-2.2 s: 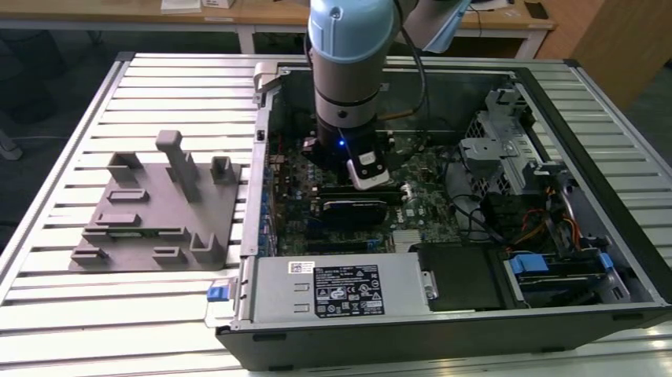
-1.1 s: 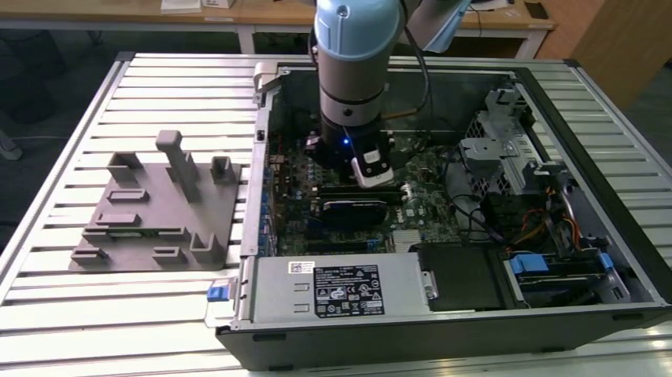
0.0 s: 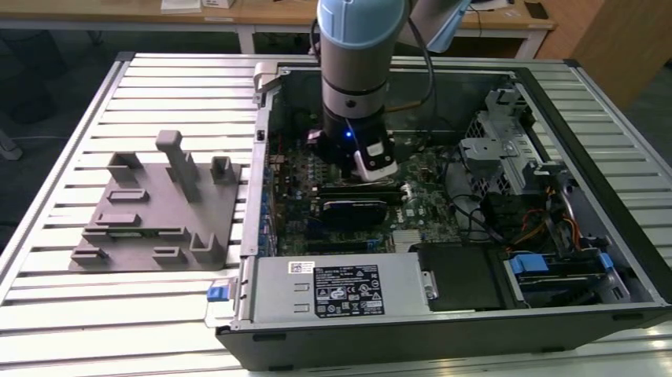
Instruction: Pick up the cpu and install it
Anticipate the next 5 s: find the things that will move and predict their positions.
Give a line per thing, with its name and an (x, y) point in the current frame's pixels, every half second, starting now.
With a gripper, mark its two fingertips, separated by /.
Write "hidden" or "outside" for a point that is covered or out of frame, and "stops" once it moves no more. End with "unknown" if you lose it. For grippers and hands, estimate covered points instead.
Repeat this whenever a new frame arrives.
gripper: (347, 178)/(347, 178) (348, 177)/(348, 177) (350, 175)/(349, 175) (351, 173)/(351, 173) (354, 171)/(354, 171) (358, 170)/(357, 170) (361, 169)/(361, 169) (366, 168)/(366, 168) (372, 167)/(372, 167) (378, 167)/(378, 167) (384, 167)/(384, 167)

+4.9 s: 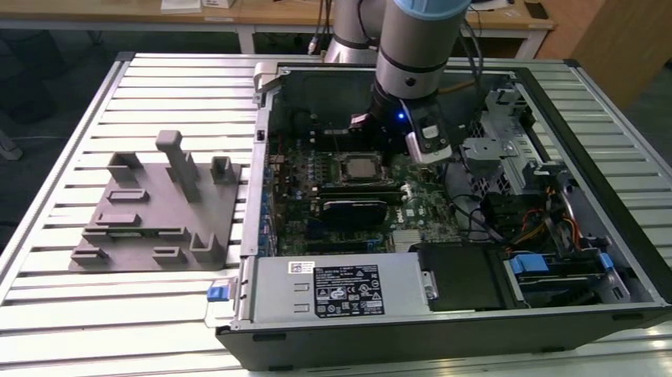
gripper: (383, 167)/(383, 167) (390, 167)/(389, 167) (392, 167)/(392, 167) (389, 167)/(389, 167) (380, 168)/(380, 168) (369, 170)/(369, 170) (361, 172)/(360, 172) (355, 174)/(355, 174) (352, 174)/(352, 174) stops

